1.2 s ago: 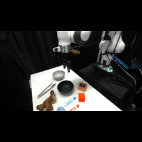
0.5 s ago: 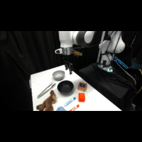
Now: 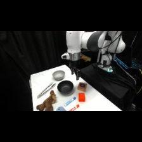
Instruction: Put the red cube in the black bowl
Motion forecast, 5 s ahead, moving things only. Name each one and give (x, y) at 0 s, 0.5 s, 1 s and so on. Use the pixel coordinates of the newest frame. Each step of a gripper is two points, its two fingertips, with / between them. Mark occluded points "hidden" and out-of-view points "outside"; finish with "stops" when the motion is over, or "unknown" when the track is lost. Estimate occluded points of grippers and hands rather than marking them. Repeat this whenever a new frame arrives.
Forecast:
red cube: (82, 97) (82, 97) (82, 97) (82, 97) (82, 97) (82, 97) (82, 97) (81, 97) (80, 95) (78, 90) (76, 85)
robot gripper: (77, 80)/(72, 74) (80, 84)/(75, 78) (83, 91)/(79, 83) (85, 96)/(81, 88) (84, 99)/(81, 91) (84, 101)/(81, 94) (84, 103)/(81, 96) (83, 102)/(81, 97) (82, 99)/(80, 95) (79, 94)/(78, 90) (77, 88)/(76, 85)

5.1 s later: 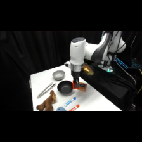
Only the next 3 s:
red cube: (76, 85) (72, 84) (68, 83) (65, 84) (65, 87) stops
robot gripper: (77, 88)/(76, 84) (72, 87)/(72, 83) (68, 86)/(69, 83) (64, 86)/(66, 82) (63, 87)/(65, 82) (62, 84)/(63, 78) (62, 80)/(62, 75)

